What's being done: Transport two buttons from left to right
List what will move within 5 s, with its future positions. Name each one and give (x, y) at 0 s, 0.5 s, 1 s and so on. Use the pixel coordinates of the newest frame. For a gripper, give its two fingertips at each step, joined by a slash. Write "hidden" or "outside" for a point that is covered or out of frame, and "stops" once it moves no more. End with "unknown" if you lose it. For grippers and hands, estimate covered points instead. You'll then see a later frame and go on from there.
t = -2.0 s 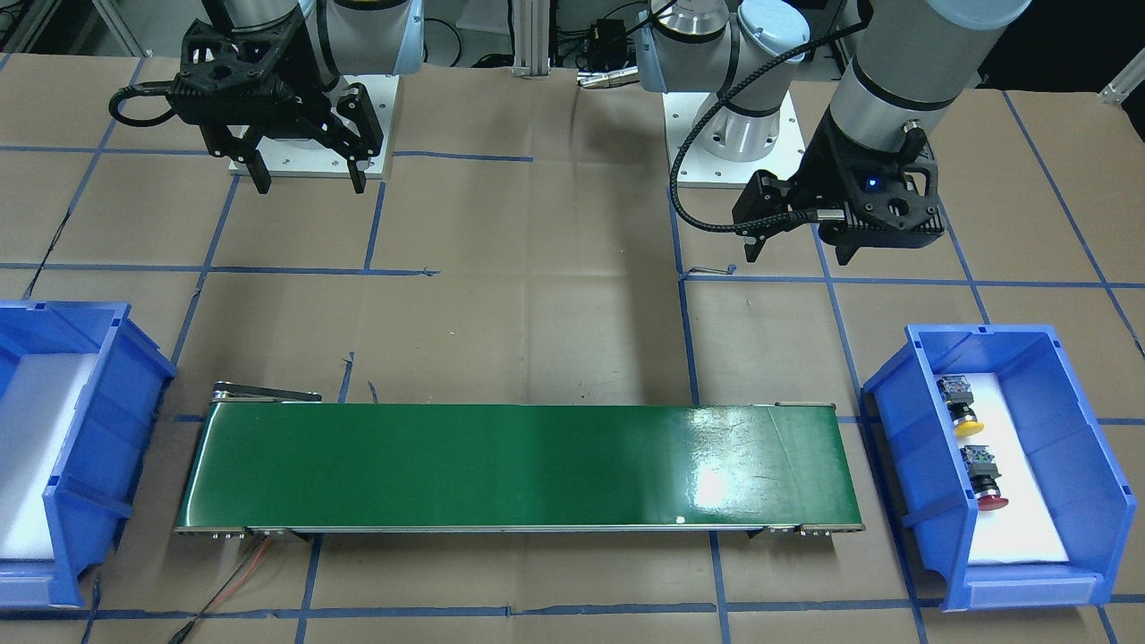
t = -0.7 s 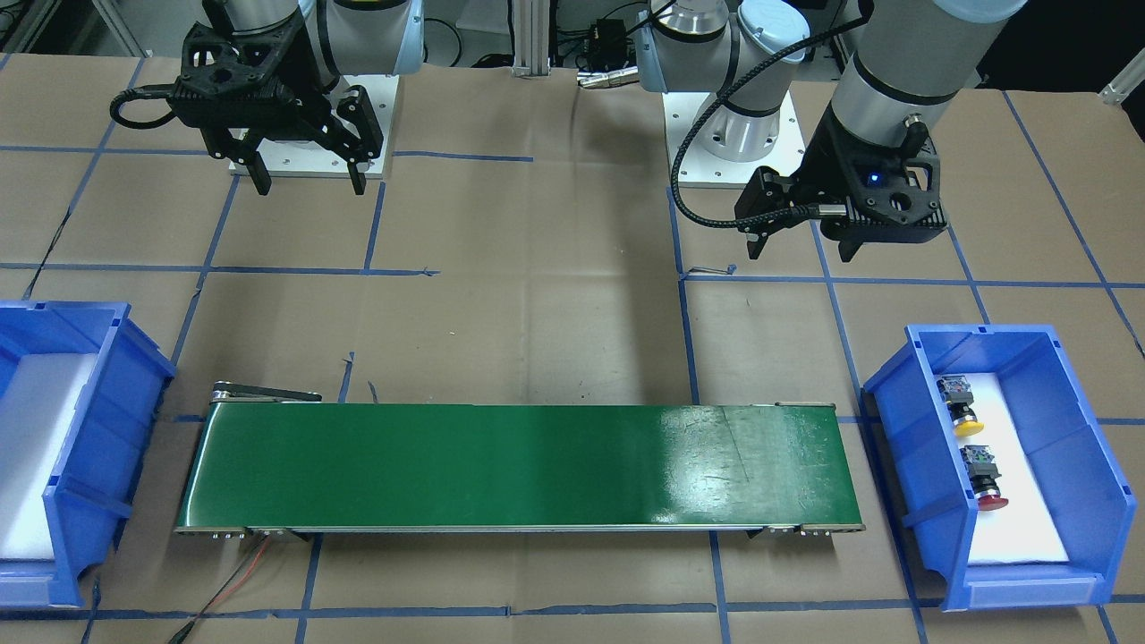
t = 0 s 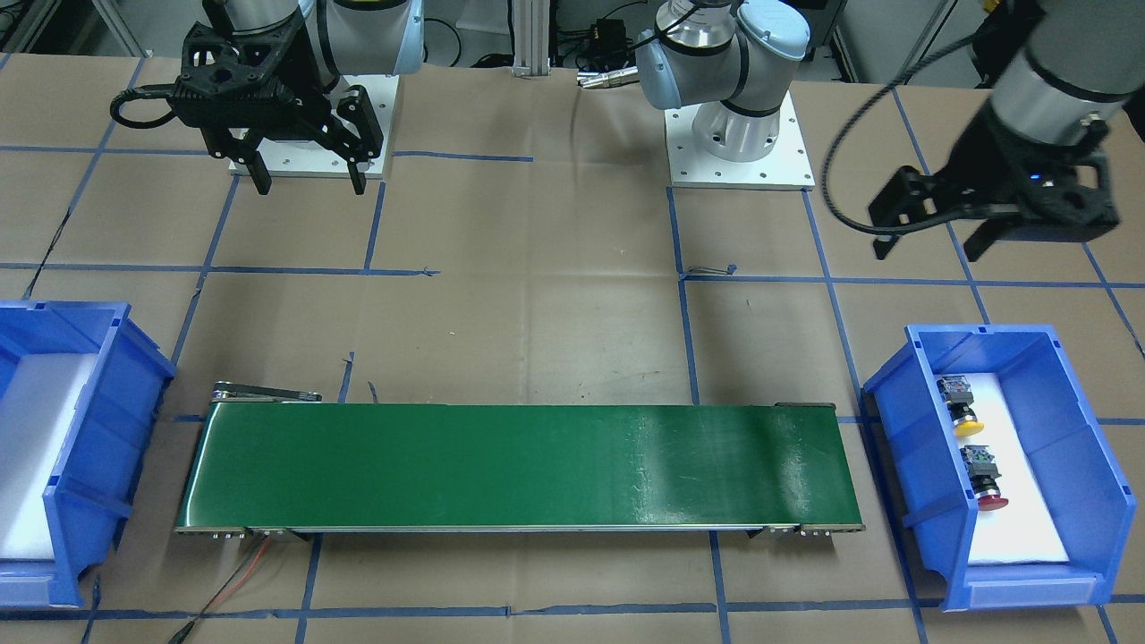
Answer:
yellow push button: (961, 406) (961, 406) (961, 406) (961, 406) (961, 406) (961, 406) (968, 404) (979, 402) (989, 399) (977, 402) (960, 407)
robot's left gripper: (965, 257)/(882, 255) (1053, 268)/(979, 270) (1080, 309)/(1009, 311) (1070, 359)/(1004, 362) (1031, 393)/(968, 395) (1000, 406)/(941, 407) (986, 405)/(930, 405) (972, 406)/(945, 408) (986, 404)/(961, 405) (1049, 377)/(1021, 378) (1062, 382)/(1030, 379)

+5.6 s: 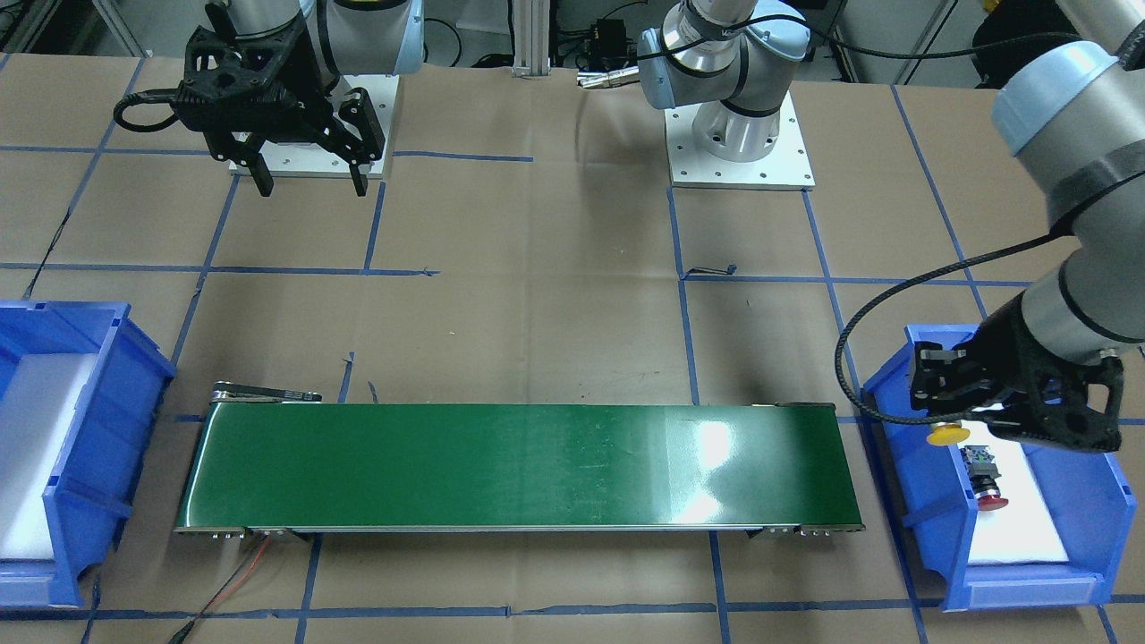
yellow push button: (941, 411) (817, 439) (780, 454) (759, 466) (745, 468) (725, 467) (706, 467) (688, 467) (669, 467) (648, 467) (628, 467)
robot's left gripper: (947, 407)/(912, 401) (828, 423)/(795, 418) (784, 464)/(754, 459) (780, 465)/(743, 460) (827, 453)/(750, 446) (892, 432)/(803, 425) (1023, 436)/(934, 430) (1130, 423)/(1047, 417) (1118, 429)/(1041, 423) (1068, 453)/(996, 449) (1025, 470)/(959, 466)

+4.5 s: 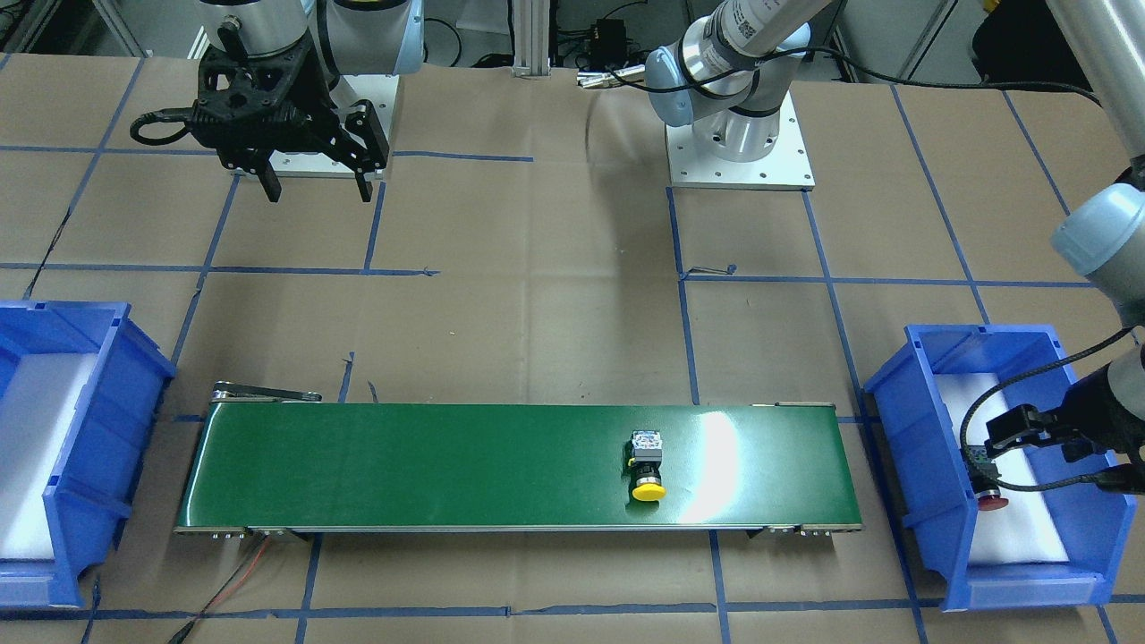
yellow push button: (646, 467) (626, 467) (607, 467) (588, 467) (568, 467) (548, 467) (528, 467) (507, 467) (486, 467) (467, 467) (446, 467)
red push button: (984, 478) (984, 478) (990, 477) (997, 476) (1021, 454) (1051, 426) (980, 426) (895, 439) (828, 453) (788, 461) (771, 462)
robot's left gripper: (1063, 455)/(992, 450) (1024, 470)/(958, 466) (1013, 474)/(955, 471) (999, 473)/(970, 472) (1042, 444)/(1010, 443) (1073, 415)/(1039, 415) (1008, 420)/(973, 420) (876, 426)/(841, 427) (822, 442)/(789, 444) (806, 453)/(772, 455) (838, 449)/(767, 453)
robot's right gripper: (366, 200)/(283, 201) (372, 213)/(291, 213) (372, 220)/(292, 221) (372, 221)/(291, 221) (374, 232)/(295, 232) (377, 259)/(298, 259) (381, 269)/(303, 269) (382, 269)/(305, 269) (382, 272)/(304, 273) (381, 317)/(302, 318) (386, 362)/(307, 363)

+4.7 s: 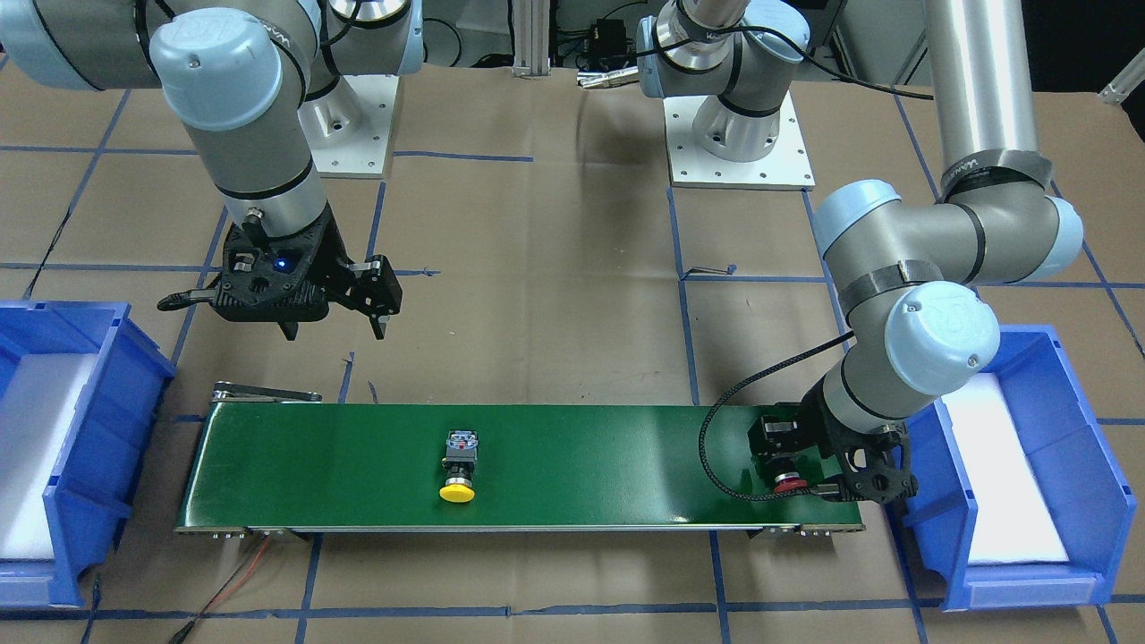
yellow push button: (460, 467) (438, 468) (416, 468) (393, 469) (362, 467) (330, 466) (178, 458) (32, 451) hidden hidden hidden
red push button: (784, 462) (763, 462) (742, 463) (721, 463) (702, 463) (683, 463) (664, 462) (645, 462) (627, 462) (610, 462) (591, 462)
robot's left gripper: (815, 452)/(765, 455) (847, 437)/(773, 440) (836, 351)/(753, 348) (839, 301)/(754, 292) (848, 276)/(763, 270) (847, 266)/(762, 262) stops
robot's right gripper: (381, 335)/(301, 336) (395, 379)/(318, 381) (398, 435)/(319, 438) (403, 471)/(327, 472) (410, 478)/(337, 478) (368, 464)/(321, 463) (244, 457)/(206, 457) (17, 448)/outside outside (20, 402)/outside (71, 397)/(37, 396)

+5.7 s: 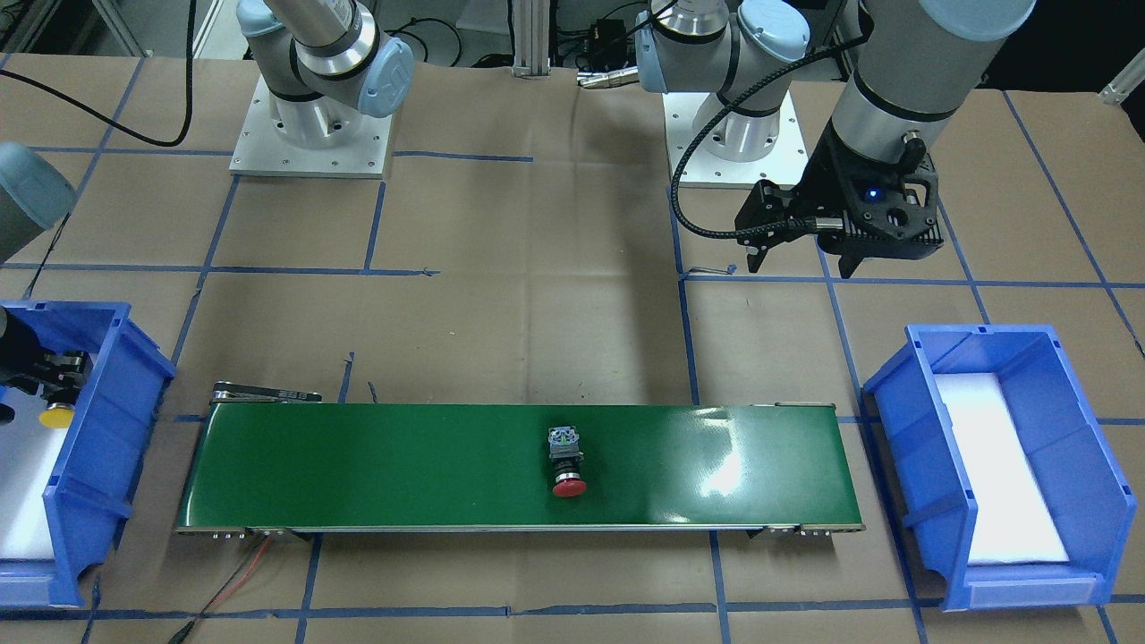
red push button: (565, 462) (547, 462) (529, 462) (511, 462) (495, 462) (478, 462) (462, 462) (446, 462) (428, 462) (412, 463) (395, 465)
robot's right gripper: (82, 392)/(43, 391) (86, 397)/(13, 395) (5, 402)/outside (5, 410)/outside (225, 422)/(126, 428) (336, 429)/(247, 433) (352, 433)/(269, 435) (386, 425)/(307, 425) (418, 429)/(343, 430) (426, 439)/(353, 441) (430, 453)/(360, 454)

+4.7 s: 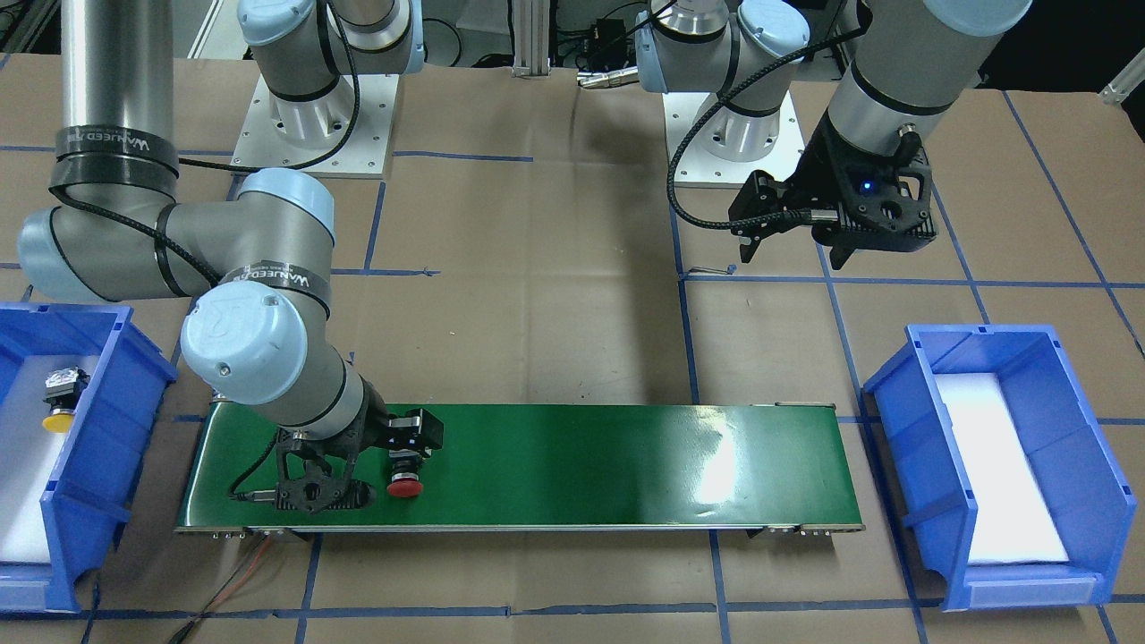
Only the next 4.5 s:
red push button: (406, 463) (387, 465) (332, 465) (182, 455) hidden hidden hidden (10, 483) stops
robot's right gripper: (428, 448)/(356, 450) (430, 452)/(362, 454) (374, 456)/(342, 456) (243, 450)/(203, 450) (1, 422)/outside outside (5, 475)/outside (38, 480)/(2, 481) (45, 476)/outside (10, 460)/outside

